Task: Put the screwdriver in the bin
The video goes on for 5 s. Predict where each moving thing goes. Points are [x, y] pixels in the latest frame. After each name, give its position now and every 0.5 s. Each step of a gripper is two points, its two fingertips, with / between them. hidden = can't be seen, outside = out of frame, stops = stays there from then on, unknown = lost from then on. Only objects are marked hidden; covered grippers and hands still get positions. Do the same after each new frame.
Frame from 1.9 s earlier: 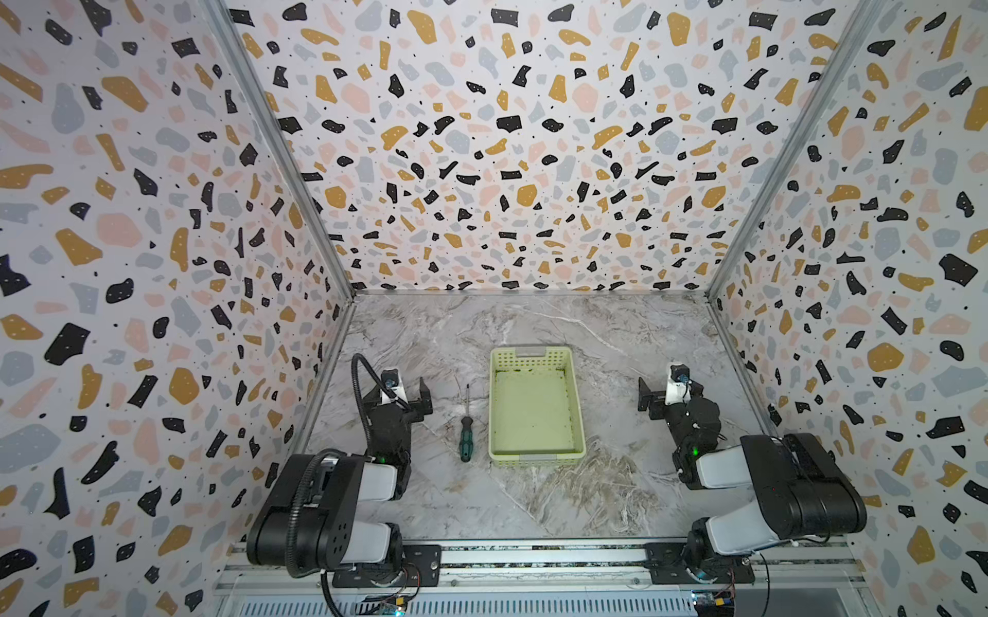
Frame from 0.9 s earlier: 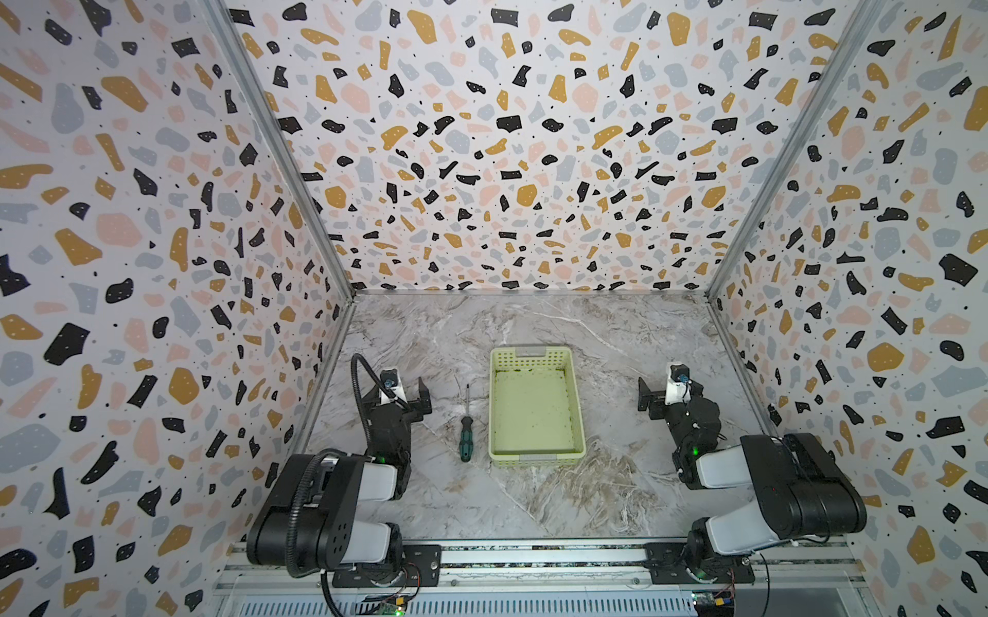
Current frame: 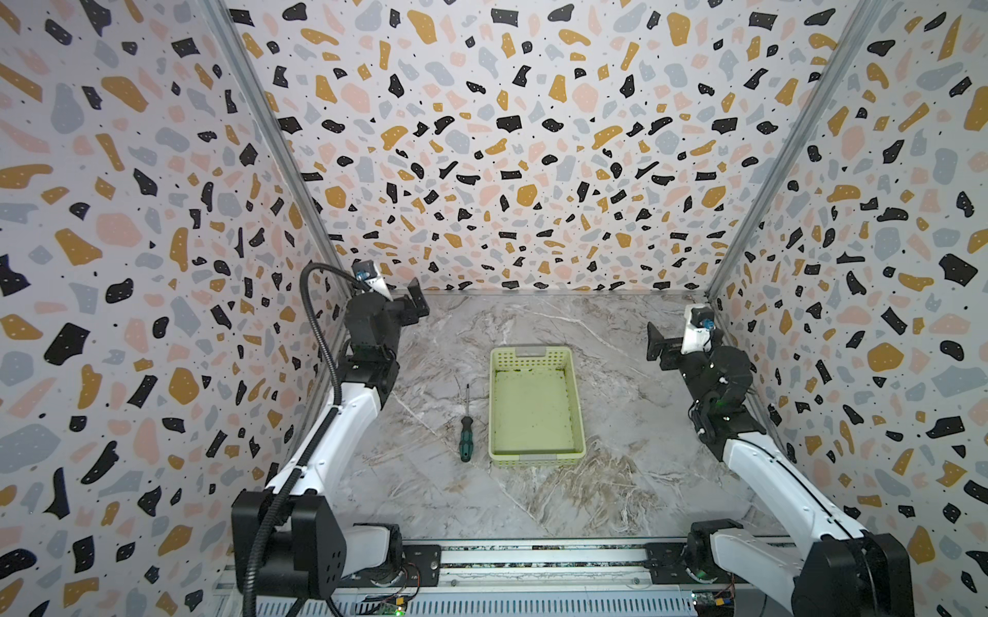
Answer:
robot's left gripper: [376, 290]/[417, 281] [409, 316]/[445, 311] [422, 321]/[457, 316] [431, 344]/[467, 339] [421, 396]/[458, 390] [431, 422]/[466, 416] [434, 428]/[471, 422] [440, 432]/[476, 427] [445, 432]/[474, 429] stops
robot's right gripper: [650, 323]/[692, 319] [650, 313]/[692, 308] [641, 344]/[681, 337] [637, 344]/[677, 339] [630, 346]/[667, 344] [623, 366]/[658, 366] [623, 370]/[658, 372] [623, 375]/[658, 377] stops

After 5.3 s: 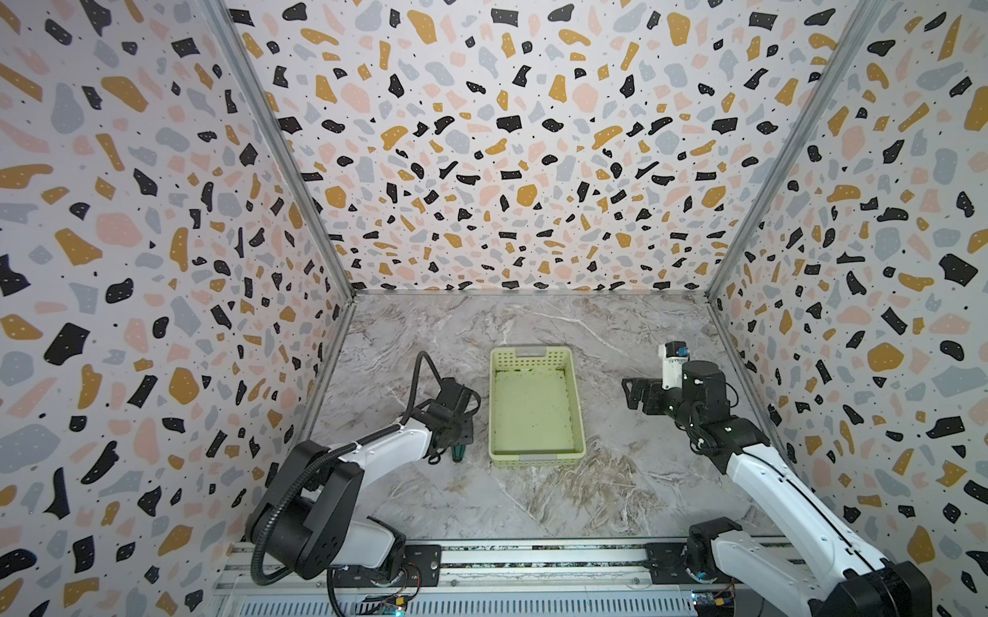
green-handled screwdriver: [462, 426] [459, 426] [458, 425] [457, 419] [457, 411] [461, 396] [504, 379] [526, 395] [533, 406] stops
robot's left gripper: [451, 430]/[467, 428] [453, 432]/[465, 431] [454, 432]/[464, 431] [454, 425]/[464, 424] [453, 421]/[463, 420] [455, 399]/[465, 398] [500, 382]/[510, 383] [526, 400]/[535, 403] [529, 411]/[538, 414] stops
robot's right gripper: [623, 381]/[658, 383] [623, 382]/[658, 384] [623, 387]/[658, 389] [623, 389]/[658, 390] [622, 389]/[657, 391] [622, 390]/[657, 392] [623, 396]/[657, 398] [629, 403]/[663, 407] [634, 410]/[668, 415] stops

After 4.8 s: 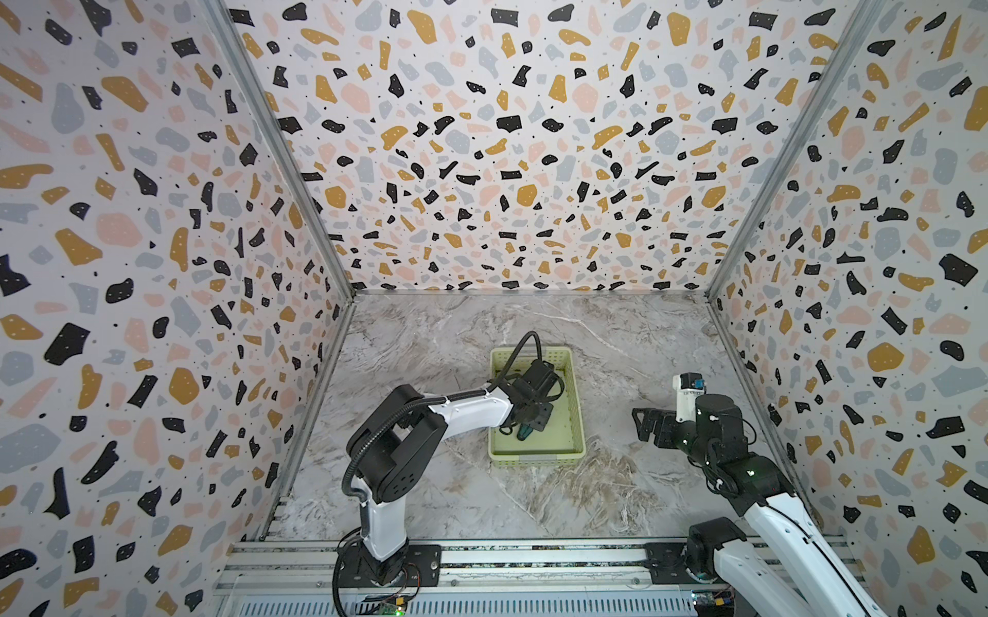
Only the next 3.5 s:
robot's left gripper: [532, 408]/[545, 414] [532, 392]/[556, 402] [504, 340]/[539, 350] [403, 366]/[450, 360] [372, 398]/[420, 389] [370, 404]/[414, 395] [378, 400]/[419, 394] [376, 386]/[417, 379]
robot's right gripper: [634, 411]/[669, 416] [634, 411]/[669, 415] [633, 412]/[668, 417] [622, 383]/[656, 387] [613, 363]/[647, 361] [620, 371]/[657, 365] [633, 370]/[670, 364] [645, 389]/[682, 389]

